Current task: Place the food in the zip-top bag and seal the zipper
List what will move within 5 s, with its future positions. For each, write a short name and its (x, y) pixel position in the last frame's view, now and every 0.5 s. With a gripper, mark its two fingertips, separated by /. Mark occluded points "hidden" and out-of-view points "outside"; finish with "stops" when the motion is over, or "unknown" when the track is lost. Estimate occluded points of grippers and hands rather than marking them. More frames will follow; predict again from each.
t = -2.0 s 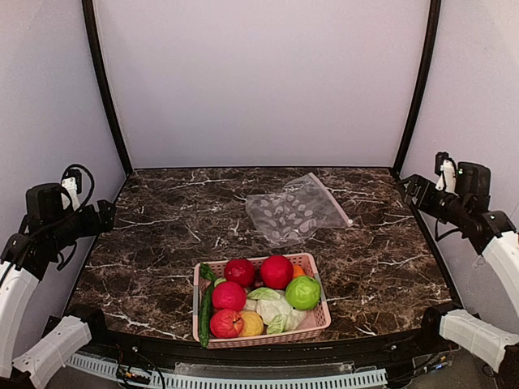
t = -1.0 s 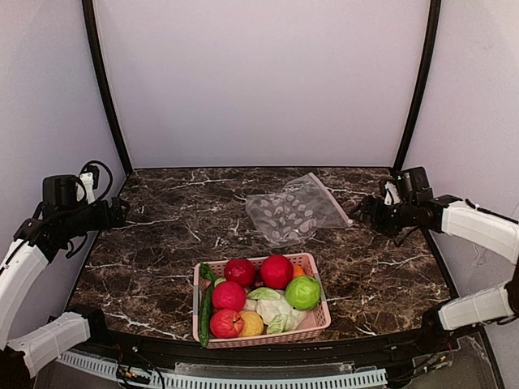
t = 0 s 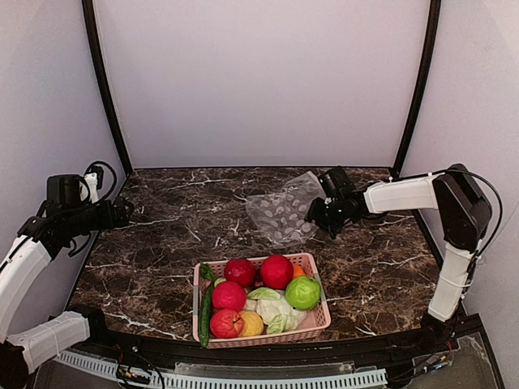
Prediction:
clear dotted zip-top bag: (293, 210) (292, 209) (300, 173) (264, 209) (234, 268) (229, 262) (226, 261) (227, 264) (220, 264) (212, 259) (212, 259)
left gripper: (134, 209)/(127, 204) (136, 209)/(130, 204) (146, 213)/(139, 207) (181, 196)/(178, 190) (190, 188)/(190, 183) (181, 193)/(180, 189) (184, 188)/(183, 183) (184, 189)/(183, 186) (180, 190)/(180, 187) (175, 185)/(175, 183) (173, 186)/(173, 184)
right gripper: (305, 220)/(312, 208) (307, 216)/(309, 212) (322, 177)/(323, 175) (291, 208)/(292, 206) (263, 262)/(263, 259) (261, 258)/(261, 255) (261, 258)/(261, 255) (262, 262)/(263, 259) (279, 249)/(293, 240) (303, 226)/(314, 219) (297, 233)/(307, 224)

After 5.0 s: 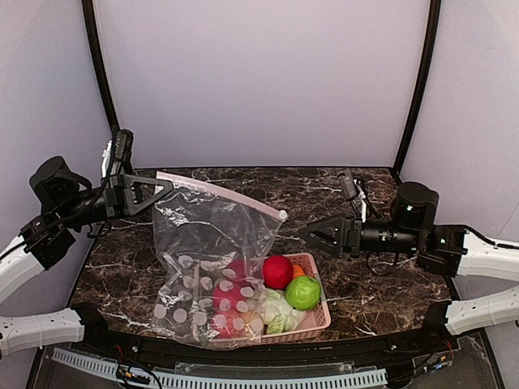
clear dotted zip-top bag: (212, 259) (210, 259) (208, 259) (208, 260) (207, 260) (233, 245) (254, 239) (251, 266) (248, 276) stops
left gripper: (174, 186)/(174, 184) (170, 187)/(170, 185) (169, 187)/(169, 185) (169, 187)/(169, 185) (169, 187)/(169, 185) (168, 186)/(166, 183) (170, 182)/(168, 177) (183, 164)/(182, 158) (235, 199)/(232, 183) (270, 230)/(267, 215) (277, 233)/(274, 220)
right gripper: (298, 233)/(307, 224) (289, 231)/(295, 224) (280, 237)/(286, 231) (272, 237)/(277, 232) (267, 232)/(267, 229) (293, 212)/(293, 209) (310, 206)/(310, 202) (294, 244)/(294, 241) (271, 257)/(271, 254) (265, 255)/(265, 252) (265, 256)/(265, 253)

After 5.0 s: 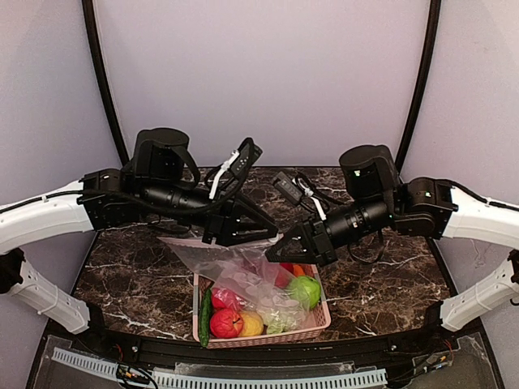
clear dotted zip-top bag: (247, 275) (246, 274) (246, 274) (250, 267) (255, 260) (262, 246) (263, 229) (265, 221) (270, 217) (275, 209) (275, 199)
left gripper: (277, 233)/(274, 220) (279, 235)/(277, 227) (280, 237)/(279, 233) (274, 227)/(274, 223) (269, 216)/(268, 213) (262, 201)/(262, 198) (247, 187)/(247, 184) (240, 183)/(240, 180) (234, 182)/(234, 179) (227, 181)/(227, 178) (218, 173)/(218, 170)
right gripper: (265, 256)/(265, 253) (266, 255)/(266, 252) (268, 254)/(268, 250) (276, 239)/(276, 236) (284, 225)/(284, 222) (291, 202)/(291, 199) (291, 178)/(291, 174) (293, 166)/(293, 163) (298, 161)/(298, 157) (299, 153)/(299, 150) (296, 144)/(296, 142)

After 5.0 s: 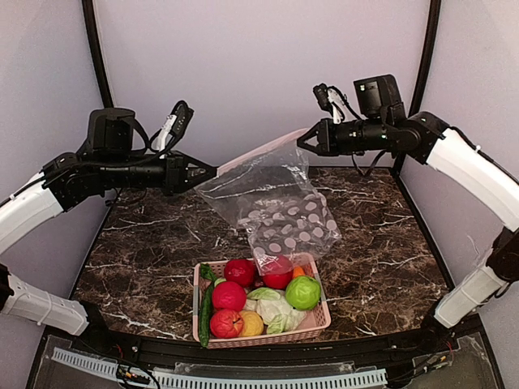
clear dotted zip-top bag: (275, 199) (277, 190) (272, 176) (257, 209) (260, 213) (261, 216) stops
left gripper: (217, 173)/(217, 169) (208, 169)/(208, 166) (212, 161)/(212, 157) (217, 199)/(217, 195) (222, 213)/(222, 210) (226, 223)/(226, 219) (227, 230)/(227, 226) (228, 234)/(228, 230) (228, 235)/(228, 232) (230, 238)/(229, 234) (244, 237)/(231, 222)
right gripper: (296, 143)/(296, 141) (295, 135)/(295, 132) (289, 119)/(289, 117) (287, 154)/(293, 154) (285, 182)/(295, 179) (281, 195)/(293, 191) (277, 196)/(288, 194) (272, 197)/(281, 196) (267, 198)/(273, 197) (267, 198)/(268, 197) (266, 200)/(267, 198)

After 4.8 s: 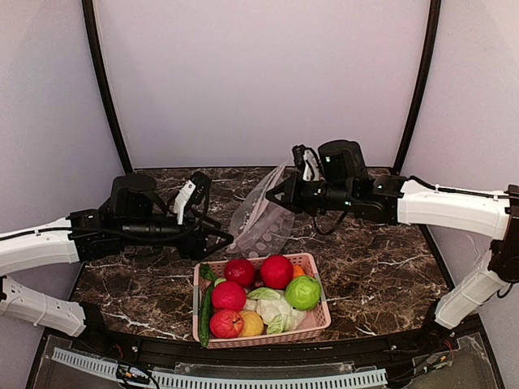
clear dotted zip-top bag: (262, 216) (266, 220) (267, 224) (267, 228) (261, 231) (259, 233) (260, 232) (258, 227) stops
left gripper: (234, 239)/(222, 224) (265, 232)/(248, 216) (270, 223)/(258, 212) (261, 217)/(258, 213) (244, 219)/(243, 217) (243, 223)/(242, 221) (247, 223)/(246, 220) (244, 219)/(243, 216) (233, 212)/(233, 210) (240, 211)/(240, 209) (243, 204)/(243, 202)
right gripper: (265, 196)/(266, 194) (268, 208)/(269, 205) (270, 214)/(270, 212) (271, 220)/(271, 217) (281, 225)/(281, 222) (279, 229)/(283, 225) (270, 231)/(279, 223) (266, 232)/(272, 219) (276, 230)/(280, 216) (271, 223)/(279, 213) (267, 217)/(278, 211)

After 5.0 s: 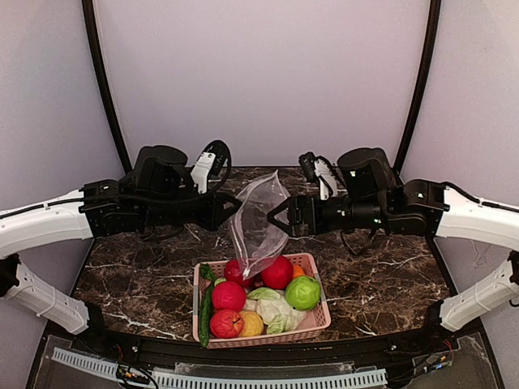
clear dotted zip-top bag: (259, 224) (238, 201) (223, 210) (209, 219) (202, 223) (203, 221) (208, 222) (216, 225) (217, 228) (215, 232) (214, 234)
round red fruit: (277, 271) (277, 271) (277, 271) (277, 271) (278, 270) (281, 262) (280, 240) (252, 222) (228, 220) (225, 232) (212, 242)
left gripper: (242, 204)/(242, 202) (221, 185)/(220, 182) (210, 195)/(210, 192) (200, 205)/(200, 203) (194, 209)/(194, 206) (193, 207)/(193, 204) (195, 206)/(195, 204) (202, 210)/(202, 207) (206, 211)/(206, 208) stops
right gripper: (267, 217)/(278, 211) (286, 227)/(294, 221) (278, 249)/(282, 238) (271, 272)/(269, 256) (268, 281)/(263, 264) (270, 272)/(268, 257) (267, 246)/(274, 235) (239, 229)/(246, 218) (214, 228)/(220, 215) (211, 236)/(215, 222) (214, 243)/(213, 228)

